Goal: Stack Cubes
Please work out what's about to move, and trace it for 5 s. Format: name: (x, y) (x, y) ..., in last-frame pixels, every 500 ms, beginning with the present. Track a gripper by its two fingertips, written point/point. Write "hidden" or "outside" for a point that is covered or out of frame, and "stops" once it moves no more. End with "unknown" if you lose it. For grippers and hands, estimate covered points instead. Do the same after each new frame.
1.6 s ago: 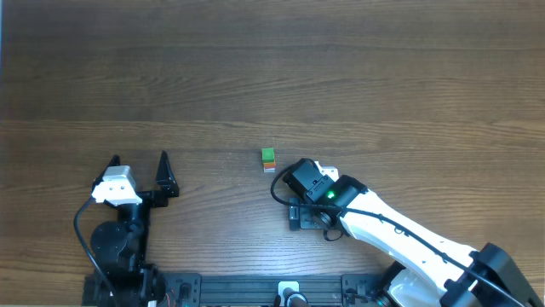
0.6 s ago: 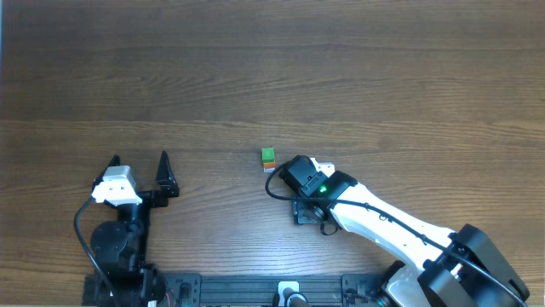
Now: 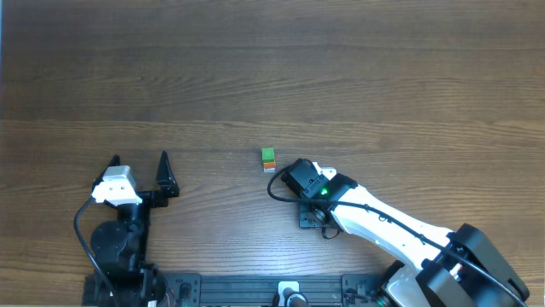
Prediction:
robot's right gripper: (309, 216)/(328, 216) (311, 216)/(325, 215) (314, 215)/(322, 215) (315, 211)/(321, 211) (285, 146)/(292, 145) (273, 150)/(279, 149) (268, 150)/(274, 150) (266, 153)/(272, 152) stops

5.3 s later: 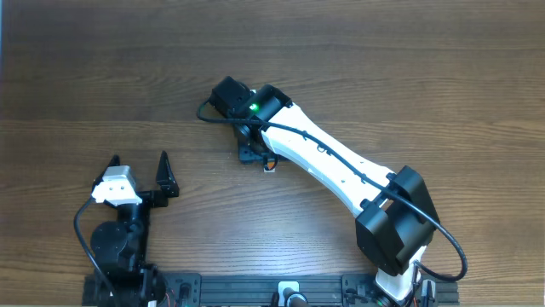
robot's right gripper: (253, 155)/(282, 152) (246, 153)/(287, 148) (329, 101)/(382, 105) (386, 136)/(432, 149) (378, 156)/(425, 158) (366, 164)/(411, 161) (366, 159)/(412, 155) stops

